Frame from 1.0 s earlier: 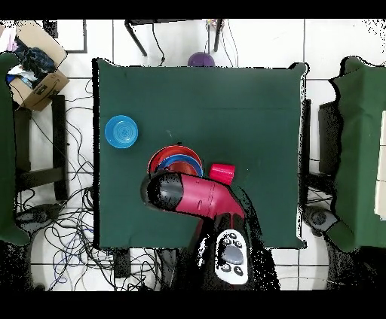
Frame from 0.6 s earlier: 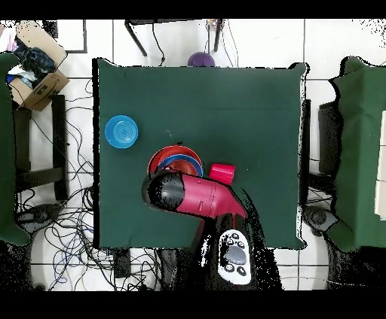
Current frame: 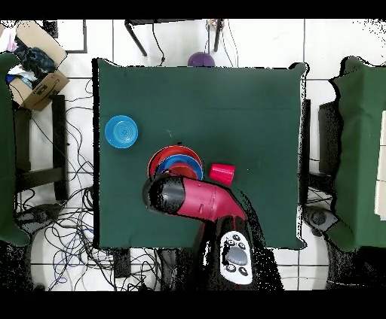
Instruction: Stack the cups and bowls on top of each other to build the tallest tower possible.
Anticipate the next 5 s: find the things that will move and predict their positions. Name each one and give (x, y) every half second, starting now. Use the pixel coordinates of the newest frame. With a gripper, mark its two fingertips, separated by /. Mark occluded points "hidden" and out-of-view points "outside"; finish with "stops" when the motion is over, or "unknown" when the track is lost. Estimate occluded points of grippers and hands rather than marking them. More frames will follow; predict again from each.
gripper: (179, 182)/(179, 182) (178, 182)/(178, 182) (178, 180)/(178, 180) (178, 173)/(178, 173) (178, 167)/(178, 167) (173, 159)/(182, 167) (172, 159)/(182, 167) (175, 160)/(185, 169) (177, 166)/(187, 175) (178, 153)/(189, 163) (195, 135)/(206, 146)

